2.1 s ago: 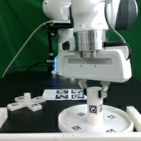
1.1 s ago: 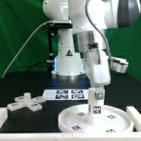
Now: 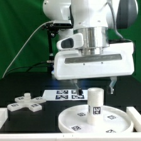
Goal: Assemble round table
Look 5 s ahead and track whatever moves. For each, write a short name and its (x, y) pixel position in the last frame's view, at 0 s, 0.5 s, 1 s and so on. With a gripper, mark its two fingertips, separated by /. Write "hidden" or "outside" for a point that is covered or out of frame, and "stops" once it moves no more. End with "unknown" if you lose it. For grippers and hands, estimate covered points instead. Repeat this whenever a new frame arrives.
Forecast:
gripper: (83, 95)/(108, 93) (85, 97)/(105, 93) (89, 97)/(102, 95) (88, 96)/(103, 96) (89, 95)/(101, 96) (91, 94)/(99, 96) (95, 94)/(98, 97) (92, 93)/(109, 96) (89, 97)/(114, 97) (87, 98)/(111, 96) (85, 98)/(104, 95)

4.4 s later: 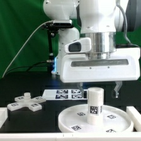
gripper: (87, 98)/(112, 97) (85, 98)/(105, 95) (86, 98)/(102, 96) (87, 97)/(102, 96) (88, 97)/(103, 98) (91, 96)/(101, 99) (90, 95)/(104, 100) (91, 85)/(106, 88) (86, 82)/(104, 84) (81, 80)/(101, 82) (61, 82)/(84, 82)

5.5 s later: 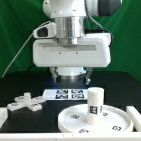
gripper: (59, 83)/(83, 84) (42, 86)/(66, 86) (27, 86)/(50, 84) (21, 85)/(43, 84) (18, 88)/(40, 87) (19, 89)/(40, 89) (18, 90)/(38, 90) (17, 92)/(37, 93) (20, 96)/(39, 97) (20, 96)/(38, 98) (26, 97)/(32, 97)

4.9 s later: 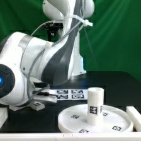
white cross-shaped table base: (28, 103) (30, 99) (26, 89) (26, 81) (29, 84) (33, 90) (30, 99) (26, 108) (24, 114) (22, 117) (23, 119)
gripper: (26, 97)/(32, 97) (28, 92)/(34, 92) (24, 86)/(31, 86) (25, 80)/(33, 79) (21, 83)/(29, 83) (28, 93)/(38, 94) (26, 100)/(36, 101) (21, 112)/(30, 113) (19, 117)/(27, 119) (12, 116)/(34, 120) (12, 107)/(37, 110)

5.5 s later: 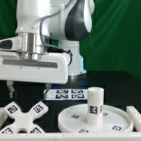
white cross-shaped table base: (24, 121) (24, 121) (24, 121) (24, 121) (24, 121) (24, 121) (24, 119) (25, 117) (33, 101) (65, 70) (62, 73)
gripper: (16, 98)/(40, 100) (24, 91)/(49, 91) (17, 99)/(45, 97) (12, 103)/(40, 101) (8, 114)/(36, 113) (10, 120)/(37, 119) (11, 124)/(37, 123) (13, 124)/(35, 123) (25, 102)/(43, 101) (53, 72)/(72, 71) (53, 74)/(72, 74)

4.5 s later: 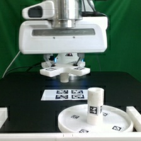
white cross-shaped table base: (65, 70) (62, 73) (92, 72) (96, 78) (97, 77) (98, 74) (96, 78) (96, 84) stops
gripper: (53, 72)/(72, 71) (53, 74)/(72, 74) (87, 74)/(105, 74) (86, 81)/(104, 80) (88, 82)/(106, 81) (89, 77)/(106, 76) (86, 80)/(104, 80) (87, 87)/(105, 87) (87, 87)/(105, 87) (90, 87)/(103, 88) (92, 87)/(101, 88)

